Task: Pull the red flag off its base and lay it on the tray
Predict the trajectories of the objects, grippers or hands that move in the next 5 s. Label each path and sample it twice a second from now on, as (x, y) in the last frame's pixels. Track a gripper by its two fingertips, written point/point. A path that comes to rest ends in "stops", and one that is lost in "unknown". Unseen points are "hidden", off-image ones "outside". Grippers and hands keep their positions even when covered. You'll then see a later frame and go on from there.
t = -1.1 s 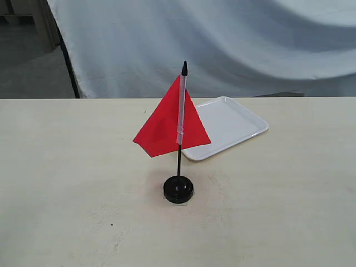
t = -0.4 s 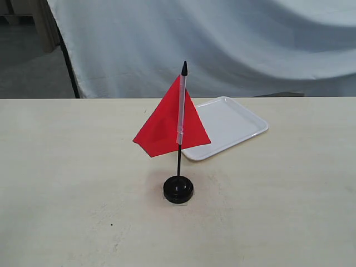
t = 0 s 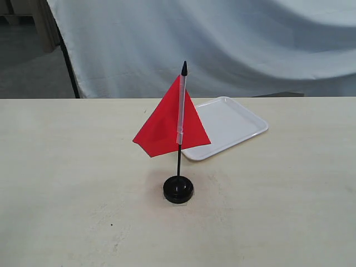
red flag with black pole: (172, 123) (172, 123) (172, 123) (172, 123) (172, 123) (173, 123) (174, 122) (185, 95) (212, 58) (194, 100) (192, 118)
robot's right gripper: outside outside outside (216, 170)/(216, 170) (191, 182)/(224, 154) (167, 170)/(198, 143) (174, 163)/(175, 162) (177, 142)/(179, 140) (241, 70)/(243, 67) (237, 90)/(237, 87) (237, 111)/(237, 108)

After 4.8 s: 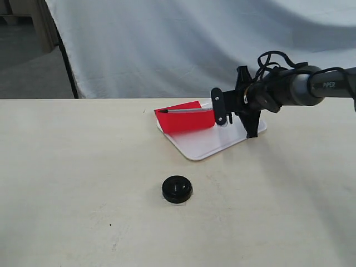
robot's right gripper: (238, 108)/(237, 105) (241, 128)/(236, 99) (257, 106)/(258, 100) (302, 118)/(302, 118) outside outside outside outside outside outside outside

